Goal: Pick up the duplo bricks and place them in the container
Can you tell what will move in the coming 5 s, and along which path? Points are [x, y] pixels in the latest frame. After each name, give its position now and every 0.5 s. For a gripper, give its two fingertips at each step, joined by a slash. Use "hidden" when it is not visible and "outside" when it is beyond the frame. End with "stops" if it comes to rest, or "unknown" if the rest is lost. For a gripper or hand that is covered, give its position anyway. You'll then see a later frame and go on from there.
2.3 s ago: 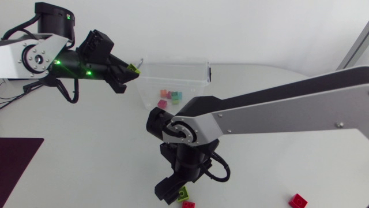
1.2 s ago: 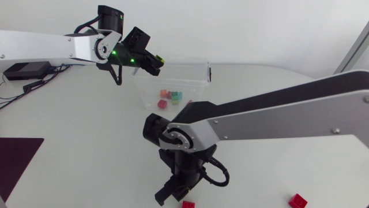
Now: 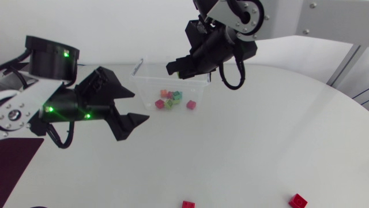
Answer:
lime green duplo brick: [181, 74] hidden [187, 92] [186, 97] stops
red duplo brick: [188, 206] [188, 206] [188, 206] [188, 206] [188, 206] [188, 206] hidden hidden [171, 140] [172, 123] [167, 75]
robot's left gripper: [135, 98]/[150, 122] [140, 137]/[149, 166] [152, 162]/[155, 194] [167, 173]/[163, 207] [178, 182]/outside [184, 192]/outside [187, 201]/outside [180, 182]/[181, 194] [170, 141]/[173, 152] [171, 124]/[175, 135] [166, 76]/[172, 84]
robot's right gripper: [181, 79]/[189, 77] [177, 68]/[184, 67] [184, 73]/[200, 69] [223, 86]/[245, 76] [240, 159]/[260, 140] [243, 175]/[262, 153] [245, 185]/[262, 161] [242, 202]/[255, 176] outside/[242, 207] outside outside

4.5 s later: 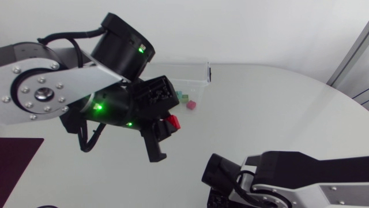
red duplo brick: [172, 123] [167, 75] [165, 59] [161, 64] [155, 91] stops
dark green duplo brick: hidden hidden hidden [217, 125] [209, 88] hidden hidden [191, 93] stops
robot's left gripper: [171, 124]/[175, 135] [166, 76]/[172, 84] [161, 59]/[167, 64] [158, 52]/[168, 59] [140, 53]/[158, 64] [91, 38]/[117, 51] [50, 51]/[83, 65] [26, 76]/[63, 90] [21, 100]/[61, 113] [18, 114]/[59, 122] [27, 120]/[66, 129]
robot's right gripper: outside outside [223, 182]/[228, 173] [218, 142]/[224, 134] [205, 89]/[212, 84] [193, 73]/[199, 70] [188, 73]/[194, 70] [189, 74]/[208, 66] [224, 105]/[246, 96] [256, 144]/[277, 136] [272, 168]/[294, 158]

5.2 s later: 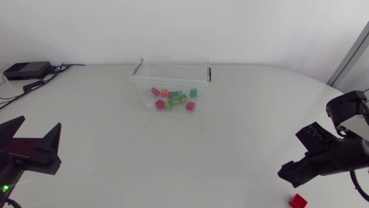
red duplo brick: [298, 202] [298, 202] [298, 202] hidden [284, 184] [250, 141] [218, 97] hidden hidden [187, 108] [187, 108]
robot's left gripper: [28, 119]/[66, 127] [29, 119]/[66, 126] [37, 123]/[73, 129] [43, 123]/[78, 130] [44, 124]/[79, 131] [47, 127]/[81, 132] [43, 129]/[76, 131] [39, 130]/[73, 130] stops
robot's right gripper: [276, 179]/[298, 168] outside/[311, 194] outside/[307, 198] outside/[301, 197] [281, 188]/[287, 181] [244, 142]/[250, 137] [208, 92]/[215, 87] [190, 63]/[197, 60] [182, 66]/[189, 63] [180, 66]/[195, 59] [201, 42]/[226, 34]

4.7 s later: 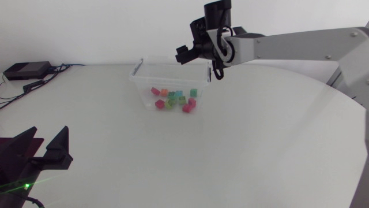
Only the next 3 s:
robot's right gripper: [181, 55]/[200, 47] [227, 47]/[253, 40] [275, 74]/[306, 69] [296, 98]/[331, 94] [301, 110]/[338, 106] [294, 122]/[329, 120] unknown

